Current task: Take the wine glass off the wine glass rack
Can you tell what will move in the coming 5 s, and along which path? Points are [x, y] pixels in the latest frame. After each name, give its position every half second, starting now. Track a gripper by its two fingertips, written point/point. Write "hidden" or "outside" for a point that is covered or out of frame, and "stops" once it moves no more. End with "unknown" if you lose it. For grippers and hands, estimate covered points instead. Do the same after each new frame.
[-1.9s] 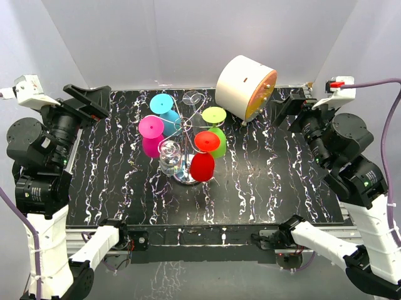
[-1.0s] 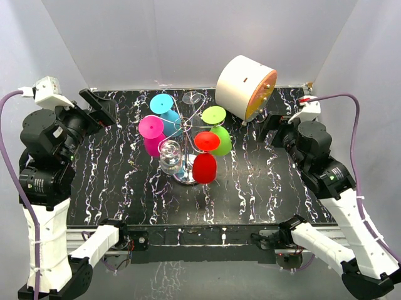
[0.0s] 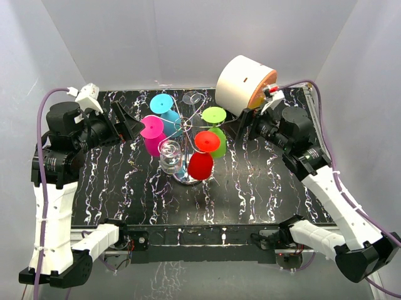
robot's right gripper: [221, 124]/[240, 117] [206, 137]/[220, 122] [199, 145]/[215, 129] [202, 146]/[219, 130] [203, 145]/[221, 129] [212, 133]/[235, 124] [224, 105]/[242, 109] [222, 96]/[231, 100] [217, 103]/[223, 106] [216, 104]/[220, 106] [216, 105]/[218, 106]

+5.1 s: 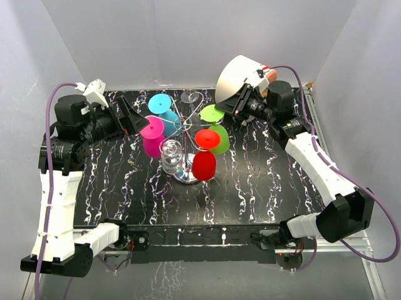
green plastic wine glass: [216, 130] [217, 126] [219, 126] [220, 129] [220, 130] [216, 132] [213, 130] [211, 127] [210, 124] [213, 120] [226, 115]
robot's right gripper: [216, 105]/[217, 106] [219, 103]/[220, 104] [222, 104]/[222, 105] [222, 107]/[223, 108] [222, 108]/[222, 109] [218, 110]/[218, 110] [214, 109]/[214, 109] [212, 106]/[213, 107] [212, 104]/[213, 105] [215, 100]/[216, 100] [228, 95]/[228, 95]

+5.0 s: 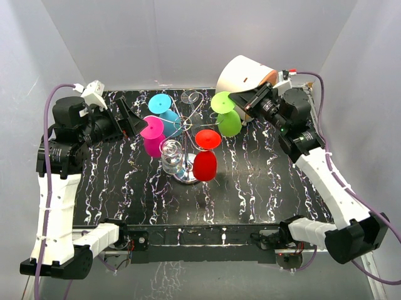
green plastic wine glass: [227, 114] [234, 98] [226, 79] [208, 57] [202, 62] [197, 67] [191, 70] [161, 70] [110, 69] [96, 117] [110, 125]
robot's left gripper: [127, 129]/[147, 123] [128, 117]/[148, 111] [149, 92]/[157, 85] [165, 71]/[159, 63] [180, 74]/[173, 68] [180, 72]/[173, 70] [173, 70]/[172, 70] [171, 63]/[171, 63] [114, 72]/[115, 71] [103, 112]/[104, 111] [115, 119]/[116, 118]
robot's right gripper: [230, 94]/[231, 95] [243, 89]/[243, 90] [246, 44]/[246, 44] [235, 34]/[235, 35] [235, 36]/[234, 37] [230, 42]/[228, 42] [231, 45]/[220, 52] [244, 54]/[235, 68] [255, 74]/[267, 86] [258, 84]/[274, 94] [256, 85]/[273, 95]

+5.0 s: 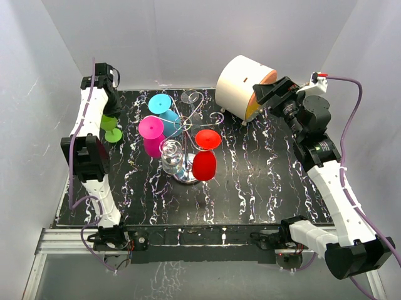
robot's left gripper: [115, 118]/[116, 118] [115, 121]/[116, 120] [114, 122]/[118, 121] [105, 107]/[118, 102] [107, 100]/[125, 93] [113, 99]/[132, 93] [116, 98]/[134, 92] [117, 98]/[135, 92] [118, 98]/[136, 92] [120, 99]/[137, 92] [121, 100]/[137, 93]
robot's right gripper: [256, 85]/[273, 95] [255, 86]/[272, 95] [254, 88]/[271, 98] [253, 94]/[270, 103] [235, 113]/[248, 115] [222, 129]/[226, 133] [216, 132]/[217, 134] [212, 133]/[212, 135] stops

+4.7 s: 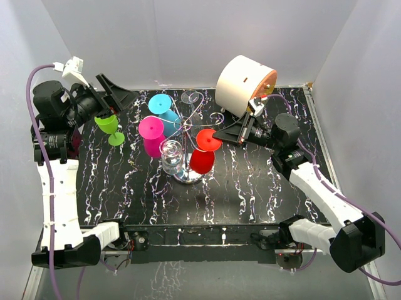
red plastic wine glass: [205, 151] [207, 152] [206, 151] [206, 151] [202, 154] [198, 151] [200, 145] [205, 140] [223, 139] [240, 131] [244, 103]
robot's left gripper: [121, 99]/[137, 93] [121, 100]/[138, 94] [121, 100]/[137, 94] [121, 101]/[137, 95] [121, 101]/[137, 95] [121, 104]/[138, 98] [121, 104]/[138, 98] [121, 104]/[138, 98] [123, 101]/[139, 96] [141, 84]/[147, 78] [179, 81]/[182, 77]
robot's right gripper: [213, 135]/[213, 135] [213, 136]/[213, 136] [213, 137]/[213, 137] [213, 134]/[213, 134] [208, 139]/[208, 139] [203, 134]/[203, 135] [203, 129]/[204, 129] [211, 125]/[211, 126] [222, 125]/[222, 125] [248, 124]/[248, 125] [257, 95]/[257, 95]

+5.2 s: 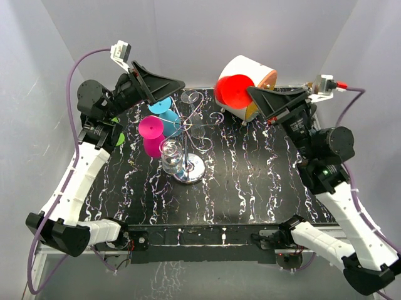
red plastic wine glass: [233, 91] [208, 81] [203, 79] [196, 87] [189, 92] [179, 87] [111, 80] [105, 90] [110, 95] [117, 104] [123, 112]
robot's left gripper: [184, 84]/[184, 81] [180, 87]/[178, 86] [177, 83]/[169, 83] [181, 94]/[172, 94] [173, 98]/[172, 98] [169, 82]/[169, 82] [110, 79]/[111, 79] [116, 92]/[117, 92] [119, 86]/[120, 86] [123, 92]/[124, 91] [129, 107]/[130, 107]
robot's right gripper: [247, 86]/[247, 86] [235, 74]/[234, 74] [237, 71]/[236, 71] [232, 75]/[231, 75] [229, 77]/[223, 78] [241, 77]/[234, 78] [284, 71]/[291, 76] [272, 80]/[287, 86] [279, 85]/[297, 89] [274, 86]/[293, 90] [267, 88]/[286, 92]

